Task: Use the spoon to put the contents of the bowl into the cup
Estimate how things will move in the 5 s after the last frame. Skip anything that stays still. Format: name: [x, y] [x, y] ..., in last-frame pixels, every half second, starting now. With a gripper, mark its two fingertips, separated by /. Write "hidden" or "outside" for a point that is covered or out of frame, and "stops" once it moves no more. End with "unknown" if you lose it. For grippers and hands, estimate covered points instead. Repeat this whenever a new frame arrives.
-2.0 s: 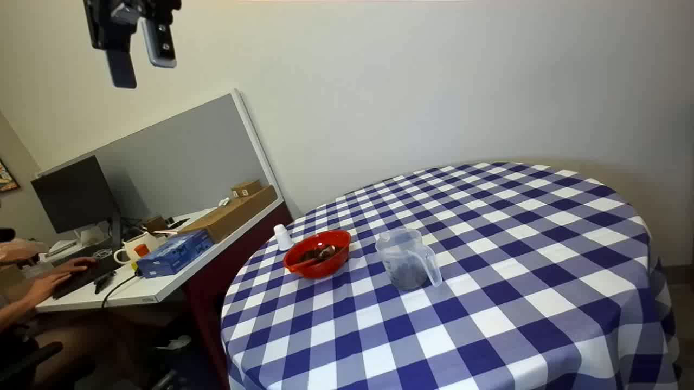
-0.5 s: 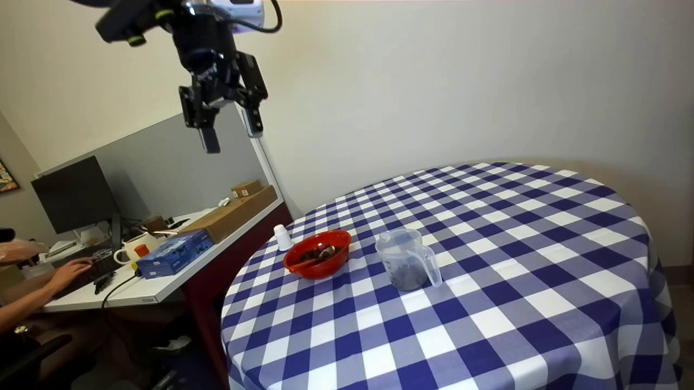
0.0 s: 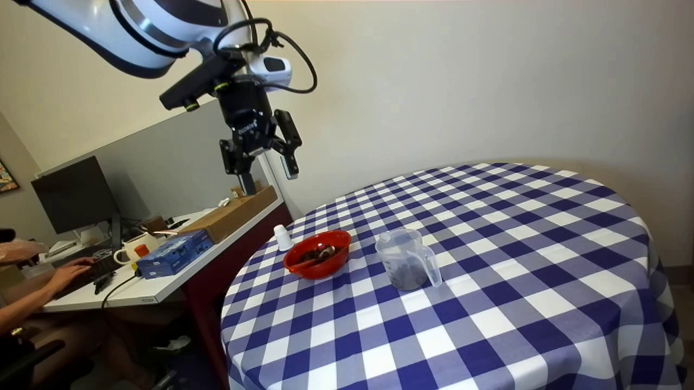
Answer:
gripper: [292, 180]/[254, 195] [297, 204]/[260, 216] [302, 222]/[266, 234] [309, 239]/[274, 249] [317, 249]/[283, 258] [316, 258]/[283, 267] [314, 261]/[280, 270] [312, 262]/[279, 271] [309, 267]/[290, 272] [305, 269]/[297, 271] [306, 269]/[299, 271]

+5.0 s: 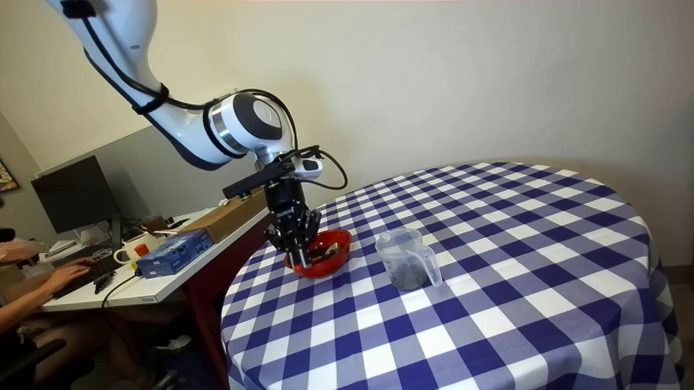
spoon with orange-red handle: [317, 258] [324, 258] [326, 258] [327, 260] [323, 263] [319, 266] [316, 266] [314, 267] [305, 265] [295, 257] [296, 243]
gripper: [306, 269]/[299, 271] [319, 266]/[311, 270] [324, 264]/[316, 268] [327, 264]/[319, 270] [321, 267]/[313, 274] [312, 270]/[304, 277] [310, 273]/[302, 278] [308, 275]/[300, 279] [299, 276]/[290, 279] [281, 266]/[273, 268] [283, 254]/[274, 255]

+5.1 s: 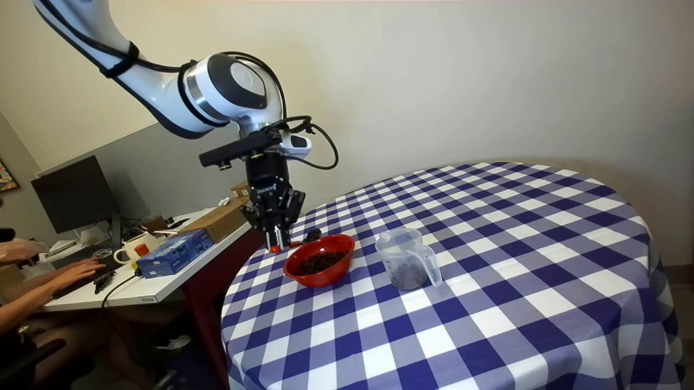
spoon with orange-red handle: [296, 242] [305, 222] [319, 209] [337, 208] [349, 212] [352, 219] [364, 223] [376, 222] [385, 218] [390, 212] [387, 210]
gripper: [284, 252]/[275, 253] [292, 232]/[284, 234] [304, 219]/[296, 221] [321, 220]/[311, 221] [331, 224]/[321, 225] [332, 232]/[322, 234] [346, 236]/[335, 238] [357, 235]/[345, 238] [372, 229]/[360, 235] [376, 219]/[365, 226] [374, 216]/[364, 224]

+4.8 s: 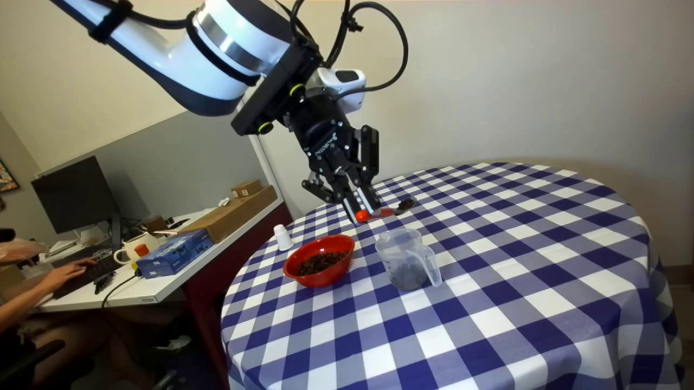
spoon with orange-red handle: [386, 210] [389, 210] [397, 211] [398, 215] [400, 210] [401, 209] [373, 233] [319, 224] [299, 232] [303, 246] [314, 257]
gripper: [374, 217]/[364, 224] [379, 214]/[369, 223] [390, 213]/[379, 224] [392, 219]/[382, 230] [396, 213]/[387, 225] [402, 209]/[394, 221] [367, 236]/[357, 246] [303, 224]/[294, 231] [286, 234]/[277, 240] [294, 251]/[285, 256] [307, 261]/[298, 266]

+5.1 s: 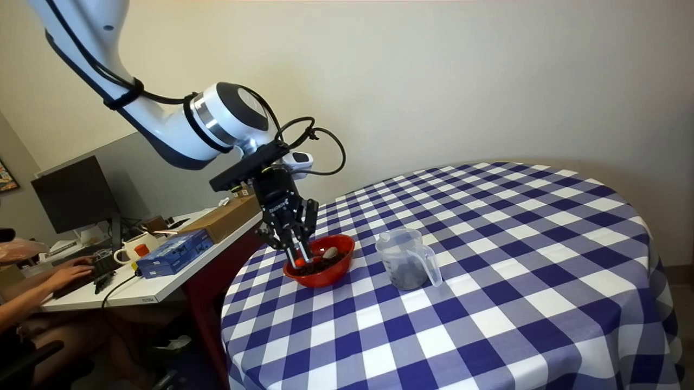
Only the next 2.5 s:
gripper: [308, 263]/[300, 268] [314, 273]/[305, 277] [323, 266]/[296, 279] [314, 241]/[272, 255] [314, 176]/[272, 192] [306, 151]/[266, 166]

